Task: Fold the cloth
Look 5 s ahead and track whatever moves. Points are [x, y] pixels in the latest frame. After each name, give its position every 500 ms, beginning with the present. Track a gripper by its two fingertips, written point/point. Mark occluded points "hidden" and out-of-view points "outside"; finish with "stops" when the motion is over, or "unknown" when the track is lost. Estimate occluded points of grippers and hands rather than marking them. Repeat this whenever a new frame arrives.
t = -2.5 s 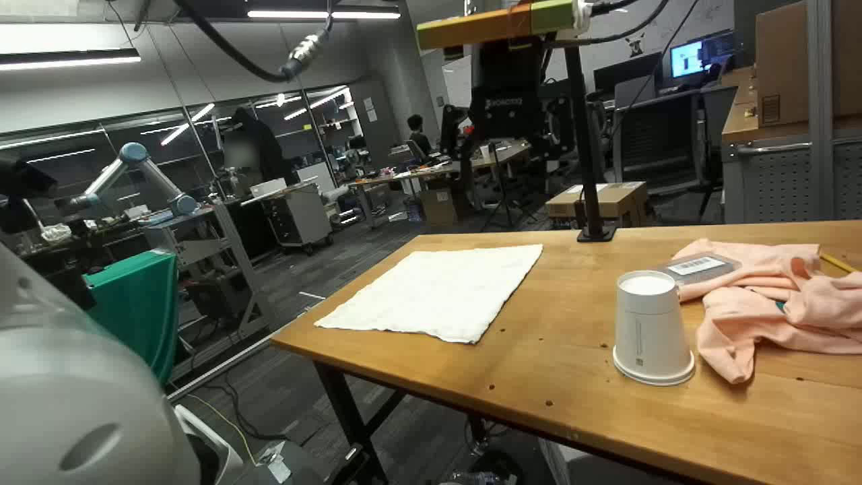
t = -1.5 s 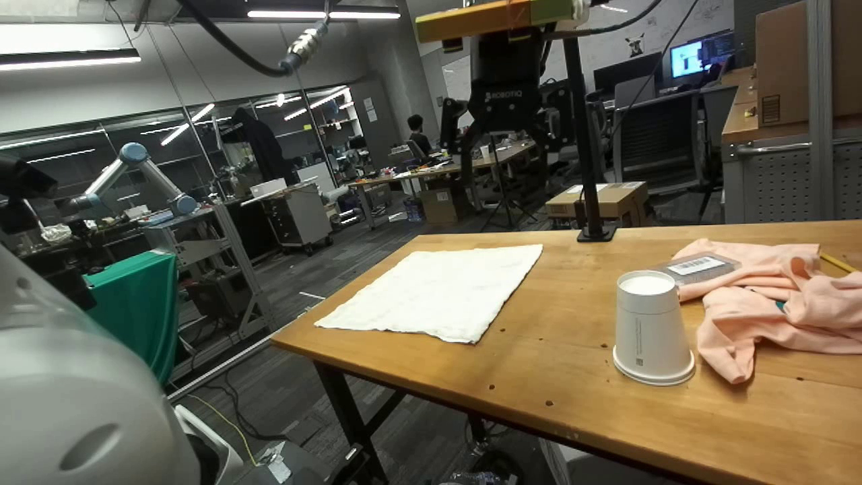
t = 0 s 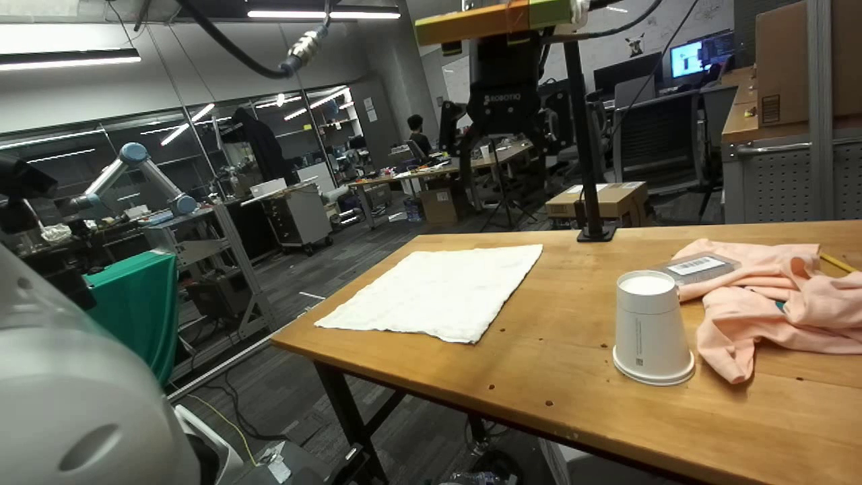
white cloth: [438, 291] [438, 291] [438, 291] [438, 291] [438, 291] [438, 291] [439, 291] [442, 291] [451, 295] stops
gripper: [543, 189]/[472, 189] [530, 214]/[466, 220] [502, 265]/[448, 277] [466, 279]/[418, 293] [469, 291]/[422, 304] [481, 310]/[436, 324] [497, 323]/[451, 335] [500, 328]/[468, 336] [503, 333]/[496, 335] [535, 326]/[529, 330] [513, 303]/[507, 308]

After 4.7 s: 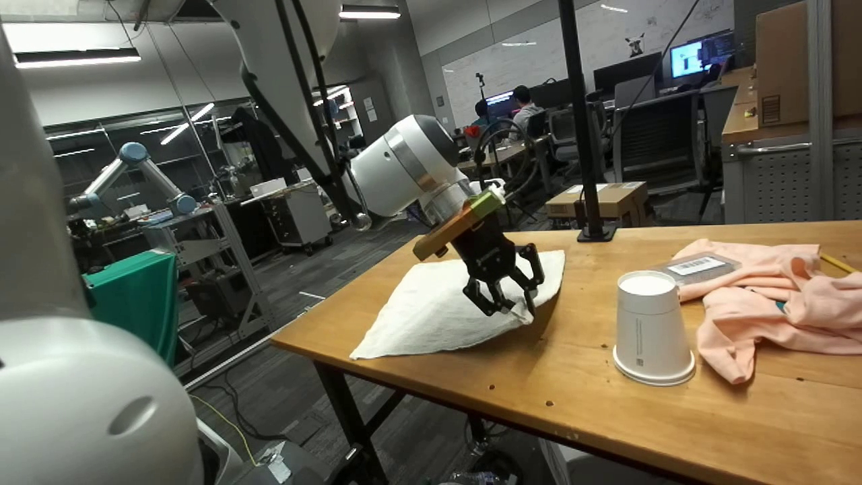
white cloth: [455, 300] [451, 300] [449, 298] [444, 297] [438, 293] [436, 291] [435, 290] [434, 283] stops
gripper: [537, 316]/[531, 320] [496, 299]/[490, 303] [466, 296]/[461, 300] [458, 293]/[453, 296] [443, 272]/[439, 274] [426, 276]/[421, 278] [421, 267]/[416, 269] [427, 244]/[423, 247] [427, 251]/[423, 253] [415, 268]/[411, 269] [416, 265]/[397, 269]

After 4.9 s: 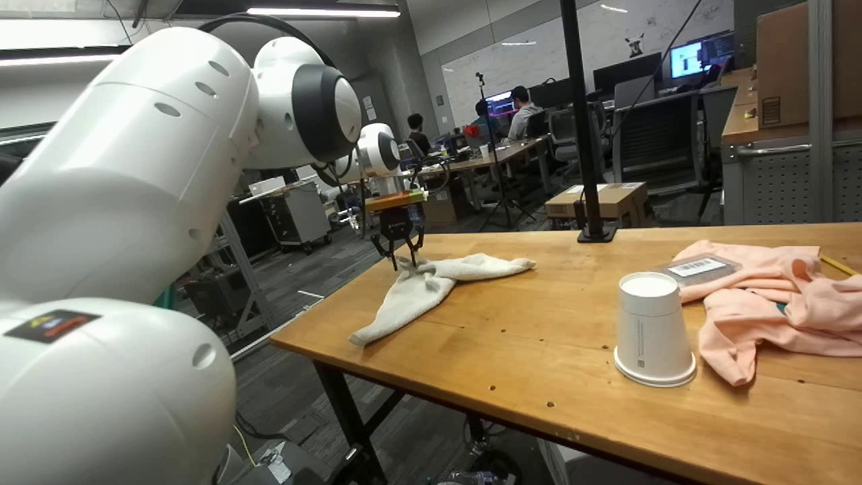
gripper: [415, 266]/[398, 270] [439, 256]/[406, 264] [486, 246]/[449, 255] [510, 239]/[471, 251] [511, 220]/[474, 236] [510, 228]/[476, 243] [514, 250]/[480, 262] [521, 270]/[486, 279] [519, 272]/[494, 278] [510, 273]/[506, 274] [496, 255]/[495, 256]

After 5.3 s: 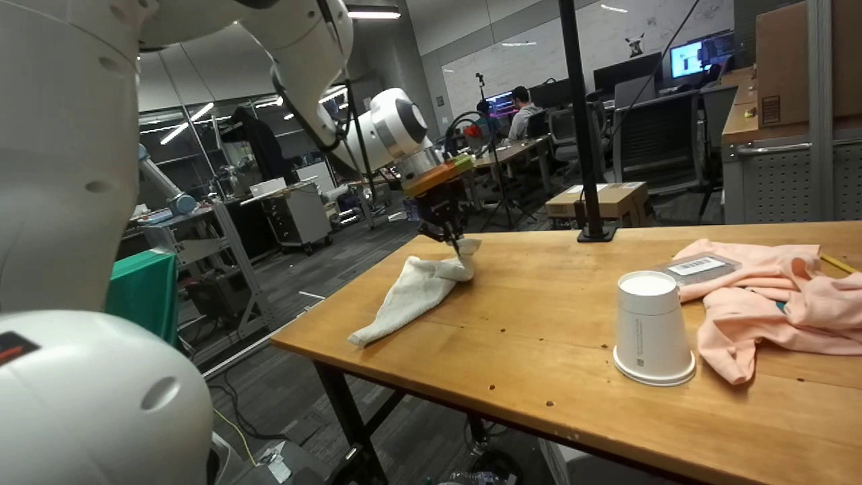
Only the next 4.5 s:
white cloth: [419, 288] [412, 293] [406, 298] [401, 302] [396, 306] [391, 309] [386, 311] stops
gripper: [461, 252]/[460, 253] [411, 274]/[409, 275] [399, 291]/[397, 292] [390, 306]/[389, 307] [380, 315]/[378, 316] [363, 312]/[362, 314] [345, 318]/[343, 319] [350, 311]/[345, 312] [375, 301]/[344, 305] [389, 286]/[344, 291]

